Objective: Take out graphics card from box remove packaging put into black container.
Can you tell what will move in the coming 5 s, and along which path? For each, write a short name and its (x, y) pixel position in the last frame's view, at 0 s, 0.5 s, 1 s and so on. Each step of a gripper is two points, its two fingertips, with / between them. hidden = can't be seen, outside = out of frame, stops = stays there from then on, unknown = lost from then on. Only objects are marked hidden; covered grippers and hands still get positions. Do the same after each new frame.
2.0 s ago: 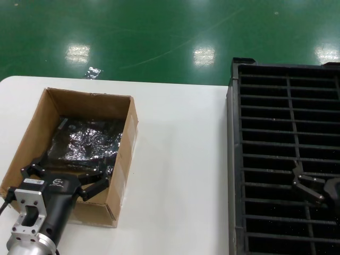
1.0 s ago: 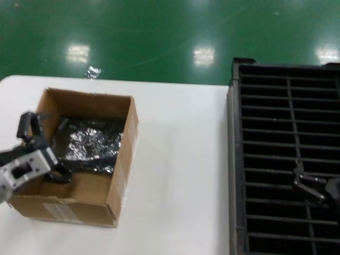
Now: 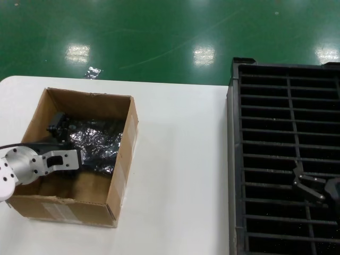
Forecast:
translucent antistatic bag: (89, 142) (90, 141) (91, 140) (91, 138) (90, 130) (92, 108) (116, 122) (133, 129) (144, 132) (151, 134) (151, 134)
graphics card: (85, 142) (86, 142) (87, 141) (87, 139) (85, 131) (85, 109) (109, 122) (125, 128) (137, 131) (145, 132) (145, 133)
robot's left gripper: (72, 116)/(80, 159) (70, 120)/(77, 152) (71, 125)/(74, 143) (75, 130)/(76, 136) (70, 114)/(70, 117) (54, 76)/(55, 80) (86, 88)/(87, 92) (118, 103)/(119, 106) (130, 105)/(130, 108) stops
robot's right gripper: (299, 160)/outside (299, 160)/outside (299, 160)/outside (299, 160)/outside (299, 160)/outside (299, 160)/outside (299, 160)/outside (299, 160)/outside (299, 160)/outside (258, 146)/(316, 136) (220, 150)/(270, 132)

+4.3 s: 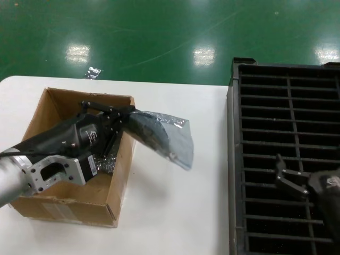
translucent antistatic bag: (151, 134) (151, 134) (152, 134) (152, 134) (152, 134) (151, 133) (149, 132) (148, 131) (145, 128) (143, 125) (142, 126)
robot's right gripper: (282, 153)/outside (229, 146)/(285, 131) (205, 152)/(245, 133) (194, 157)/(211, 145) (180, 152)/(185, 148) (180, 143)/(182, 141) (170, 145)/(172, 143) (161, 147)/(165, 141) (152, 148)/(163, 135) (153, 140)/(159, 134) (159, 143)/(164, 139)

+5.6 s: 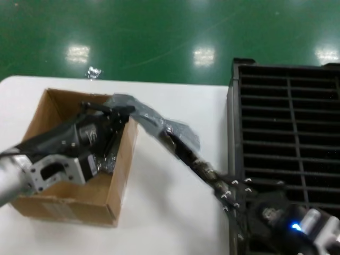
translucent antistatic bag: (152, 124) (159, 109) stops
graphics card: (193, 163) (271, 145) (270, 142) (262, 166) (276, 183) (285, 194) (286, 205) (281, 217) (293, 225) (298, 228) (301, 230)
robot's right gripper: (214, 178)/(219, 172) (296, 170)/(301, 165) (293, 166)/(299, 161) (280, 174)/(283, 166) (300, 195)/(300, 187) (310, 197)/(310, 189) (317, 204)/(315, 195) (313, 220)/(311, 211) (328, 225)/(327, 216) (339, 227)/(337, 219) outside/(338, 218)

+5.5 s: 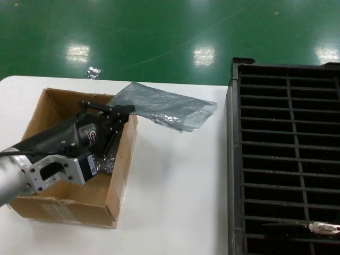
translucent antistatic bag: (160, 107) (160, 107) (160, 107) (160, 107) (160, 107) (164, 108) (170, 111) (176, 114) (185, 134) (195, 158) (187, 160)
graphics card: (303, 232) (303, 227) (299, 226) (287, 225) (278, 225) (274, 225) stops
robot's left gripper: (130, 105)/(130, 108) (130, 105)/(130, 108) (130, 105)/(130, 108) (130, 105)/(130, 108) (130, 105)/(130, 108) (130, 105)/(130, 108) (130, 105)/(130, 108) (136, 108)/(137, 112) (168, 122)/(171, 124) (175, 165)/(177, 166) (162, 151)/(169, 154)
robot's right gripper: (339, 232)/(336, 224) (339, 225)/(336, 217) (334, 224)/(331, 216) (331, 220)/(326, 208) (333, 226)/(324, 199) (316, 224)/(310, 164) outside outside stops

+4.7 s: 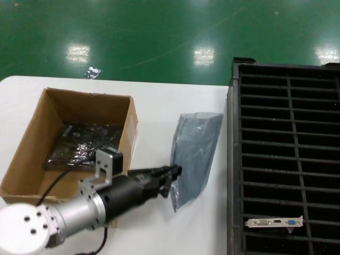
translucent antistatic bag: (194, 157) (184, 161) (180, 164) stops
robot's left gripper: (174, 164)/(177, 165) (155, 138)/(165, 148) (122, 88)/(128, 120) (117, 82)/(139, 129) (105, 84)/(143, 131) (89, 97)/(137, 133) (67, 120)/(122, 141) (46, 149)/(102, 155) stops
robot's right gripper: outside outside outside outside (322, 160)/outside (308, 157)/outside (302, 160)/outside (300, 163)/outside stops

